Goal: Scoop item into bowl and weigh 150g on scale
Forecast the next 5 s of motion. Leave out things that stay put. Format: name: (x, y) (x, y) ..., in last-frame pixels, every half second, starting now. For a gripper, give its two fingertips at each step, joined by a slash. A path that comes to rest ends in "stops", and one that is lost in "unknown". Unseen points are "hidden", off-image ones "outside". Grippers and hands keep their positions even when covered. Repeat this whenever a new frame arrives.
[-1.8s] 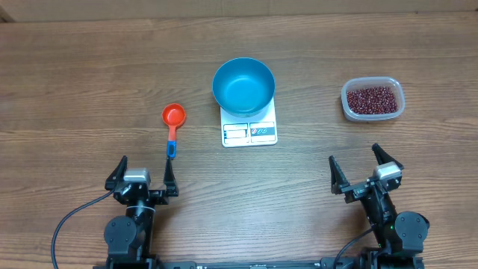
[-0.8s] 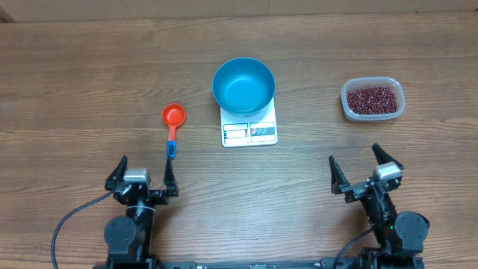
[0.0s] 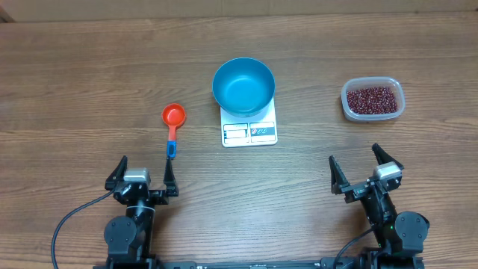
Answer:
robot's left gripper: (128, 158)/(168, 158) (128, 158)/(168, 158) (128, 158)/(168, 158) (128, 158)/(168, 158) (128, 158)/(168, 158) (128, 158)/(169, 159) (122, 160)/(165, 160) (122, 149)/(164, 149) (124, 137)/(166, 138) stops

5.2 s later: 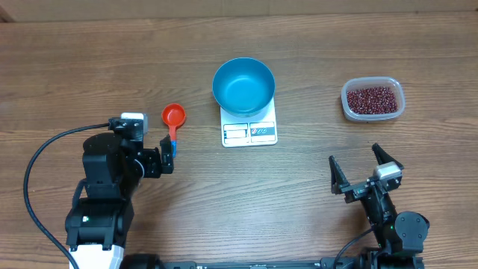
robot's left gripper: (127, 138)/(169, 139) (127, 137)/(169, 138) (128, 137)/(169, 139) (131, 127)/(171, 129) (135, 103)/(173, 104) (142, 109)/(177, 110) (145, 118)/(178, 119) (148, 121)/(180, 122) (148, 121)/(180, 121) (149, 121)/(179, 121) (160, 120)/(167, 120)

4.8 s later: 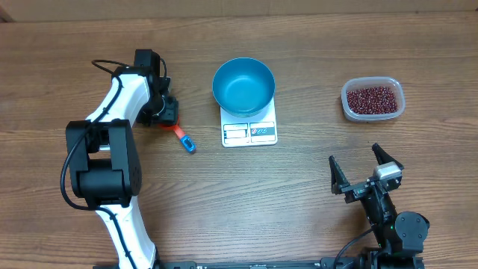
red scoop with blue handle: (176, 127) (179, 127) (180, 128) (176, 104) (175, 79) (179, 68) (180, 69) (186, 71) (194, 71) (202, 69) (223, 67)
robot's left gripper: (155, 121)/(173, 121) (163, 119)/(164, 119) (163, 125)/(163, 125) (156, 100)/(156, 100) (155, 64)/(155, 64) (156, 68)/(156, 68) (157, 68)/(157, 68) (163, 71)/(163, 71) (163, 71)/(163, 71) (173, 68)/(173, 68) (214, 65)/(214, 65)
robot's right gripper: (333, 157)/(372, 146) (333, 157)/(372, 146) (333, 157)/(372, 146) (333, 157)/(372, 146) (333, 157)/(372, 146) (333, 157)/(372, 146) (334, 156)/(372, 146) (345, 156)/(380, 153) (348, 126)/(383, 133) (318, 77)/(333, 85) (312, 79)/(320, 90)

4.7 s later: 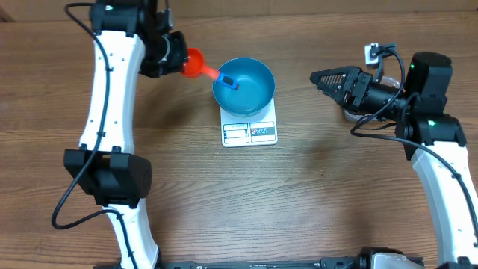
red scoop with blue handle: (205, 69) (235, 65) (264, 61) (293, 75) (302, 78) (306, 75) (304, 76) (303, 78) (319, 81) (357, 87) (396, 93)
robot's left gripper: (187, 67)/(187, 67) (220, 65)/(220, 65) (244, 61)/(244, 61) (272, 74)/(273, 74) (282, 75)/(282, 75) (284, 73)/(284, 72) (280, 74)/(280, 74) (261, 79)/(299, 67) (255, 68)/(295, 67) (235, 61)/(278, 66) (257, 71)/(258, 71)
robot's right gripper: (313, 78)/(323, 88) (312, 80)/(320, 90) (312, 79)/(321, 90) (313, 79)/(322, 89) (315, 80)/(321, 87) (316, 83)/(320, 88) (318, 85)/(318, 86) (318, 86)/(318, 86) (324, 90)/(324, 90) (382, 88)/(382, 88) (404, 101)/(404, 101)

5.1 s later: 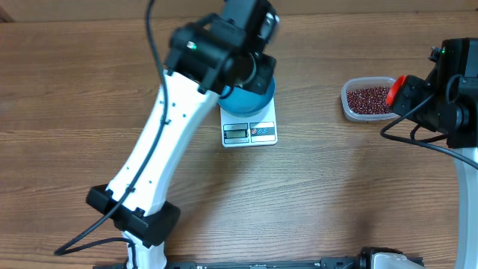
robot's left gripper: (259, 76)/(260, 76) (262, 114)/(262, 115) (264, 121)/(264, 121) (260, 132)/(260, 132) (262, 127)/(262, 127) (259, 131)/(259, 131) (256, 129)/(256, 129) stops

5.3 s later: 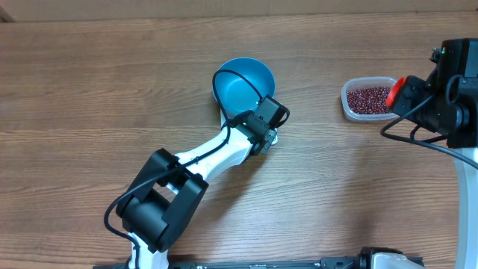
red scoop with blue handle: (403, 95) (403, 95) (403, 95) (403, 95) (403, 95) (403, 95) (402, 93) (397, 89) (395, 87) (397, 91) (399, 95)
robot's left gripper: (255, 129)/(255, 129) (254, 130)/(254, 130) (252, 131)/(252, 131) (230, 114)/(265, 134) (195, 114)/(235, 132) (197, 116)/(237, 135) stops
robot's right gripper: (405, 102)/(405, 102) (405, 102)/(405, 102) (405, 102)/(405, 102) (405, 101)/(405, 101) (405, 101)/(405, 101) (405, 101)/(405, 101) (403, 99)/(403, 99) (398, 89)/(398, 89) (395, 86)/(395, 86) (391, 95)/(391, 95) (403, 99)/(403, 99)

